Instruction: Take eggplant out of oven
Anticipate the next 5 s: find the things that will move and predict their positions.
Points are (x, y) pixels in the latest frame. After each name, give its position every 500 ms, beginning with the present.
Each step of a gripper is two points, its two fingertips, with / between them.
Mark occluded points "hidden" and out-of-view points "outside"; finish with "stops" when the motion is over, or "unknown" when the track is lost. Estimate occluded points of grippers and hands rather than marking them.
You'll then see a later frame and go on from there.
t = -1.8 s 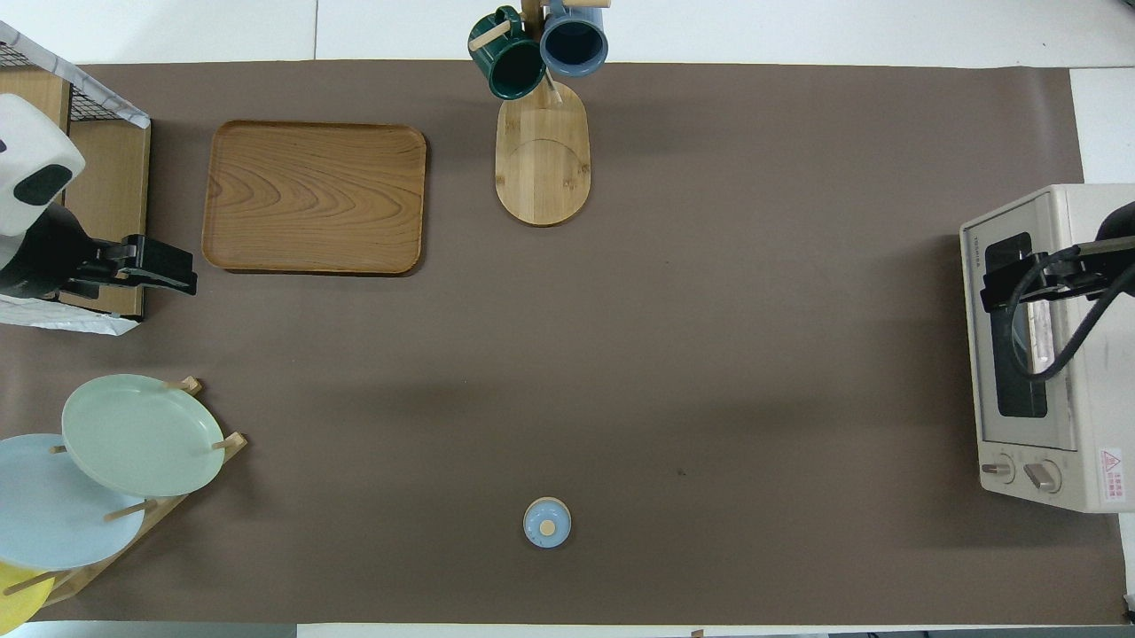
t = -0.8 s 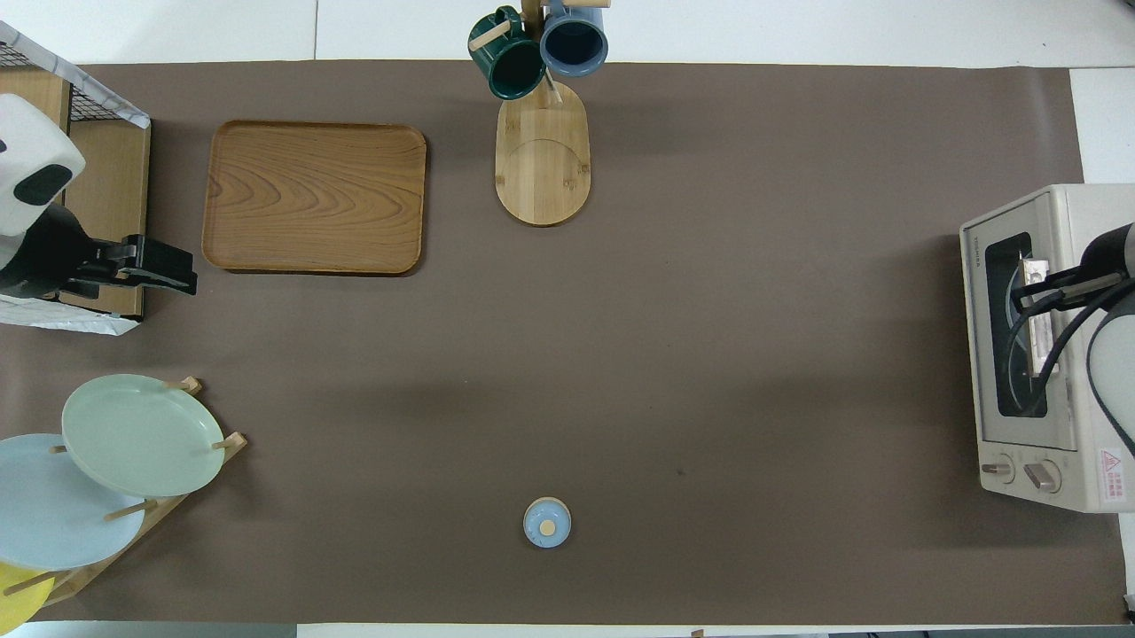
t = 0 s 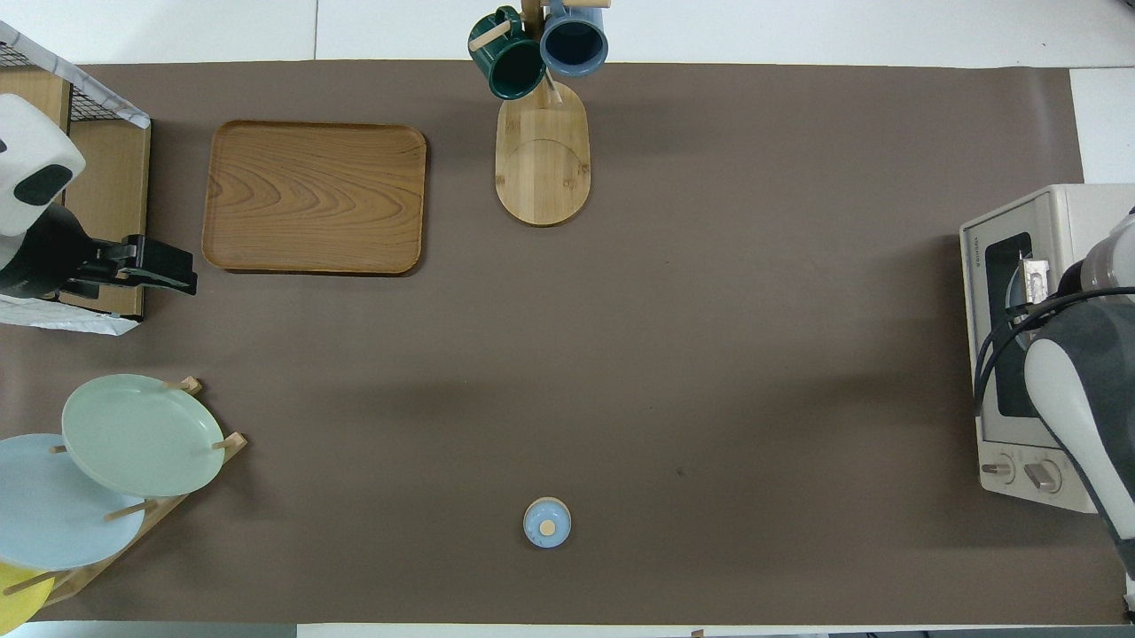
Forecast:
toaster oven door: (1016, 324) (1013, 324) (999, 325) (957, 328) (921, 332) stops
light blue plate: hidden hidden hidden hidden (1021, 301) (1021, 301) hidden (1004, 301) (998, 301) (989, 297) (766, 313)
dark purple eggplant: hidden hidden hidden hidden hidden hidden hidden hidden (1002, 292) (997, 285) (779, 300)
robot's right gripper: (1041, 319)/(1041, 319) (1041, 316)/(1040, 316) (1000, 316)/(999, 316) (895, 316)/(894, 316) (855, 321)/(854, 322) (845, 319)/(844, 319) (919, 295)/(889, 300) (946, 311)/(922, 318) (938, 322)/(933, 323) (894, 317)/(892, 317) (684, 331)/(682, 332)

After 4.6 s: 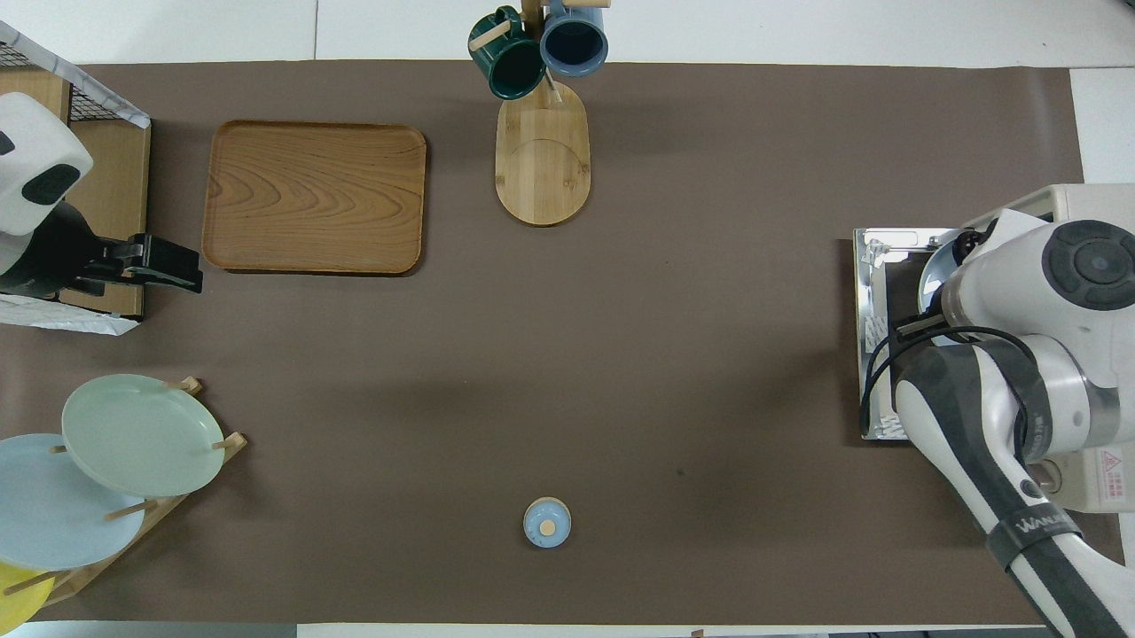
toaster oven door: (917, 333) (917, 333) (917, 333) (917, 333) (917, 333) (917, 333) (917, 333) (918, 333) (928, 332) (986, 326) (1011, 324)
light blue plate: (988, 296) (734, 315) (641, 334) (567, 352) stops
dark purple eggplant: (997, 284) (748, 303) (659, 323) (588, 343) (585, 344) (585, 346) (585, 347) (585, 347) (585, 347) (585, 347) (576, 342)
robot's left gripper: (189, 279)/(96, 282) (186, 278)/(93, 283) (164, 268)/(72, 275) (159, 264)/(66, 272) (168, 265)/(76, 274) (329, 276)/(246, 293) (505, 300)/(435, 320) (580, 304)/(521, 328) (593, 319)/(546, 337) (595, 330)/(565, 342) (577, 317)/(553, 328)
robot's right gripper: (872, 316)/(871, 316) (658, 335)/(656, 336) (529, 349)/(528, 349) (509, 361)/(505, 362) (574, 344)/(547, 348) (765, 302)/(764, 302) (829, 330)/(828, 330) (849, 331)/(849, 331) (864, 324)/(863, 325) (995, 307)/(993, 308) (1042, 324)/(1026, 328)

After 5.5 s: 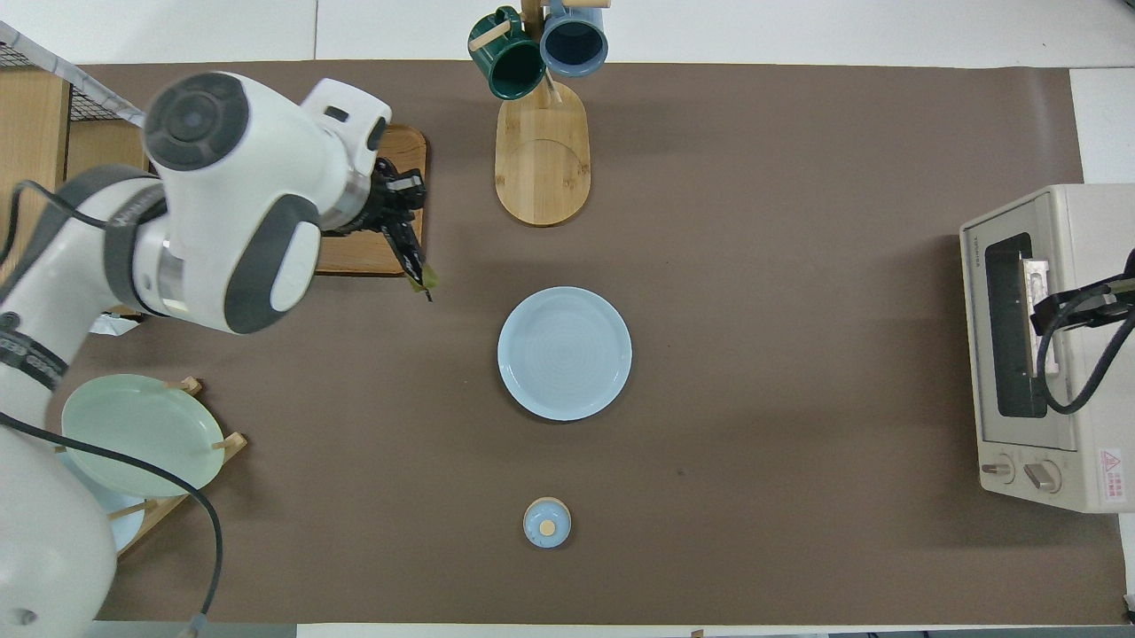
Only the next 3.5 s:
dark purple eggplant: (401, 225) (297, 180) (295, 175) (305, 183) stops
robot's left gripper: (410, 211)/(382, 222) (283, 171)/(256, 176) (303, 160)/(278, 164) (315, 165)/(266, 171) (248, 151)/(176, 160) (132, 229)/(32, 242) (153, 310)/(54, 321) (142, 289)/(41, 301)
robot's right gripper: (1085, 315)/(1047, 323) (1084, 300)/(993, 318) (1073, 296)/(979, 312) (1070, 296)/(977, 311) (1089, 294)/(994, 307) stops

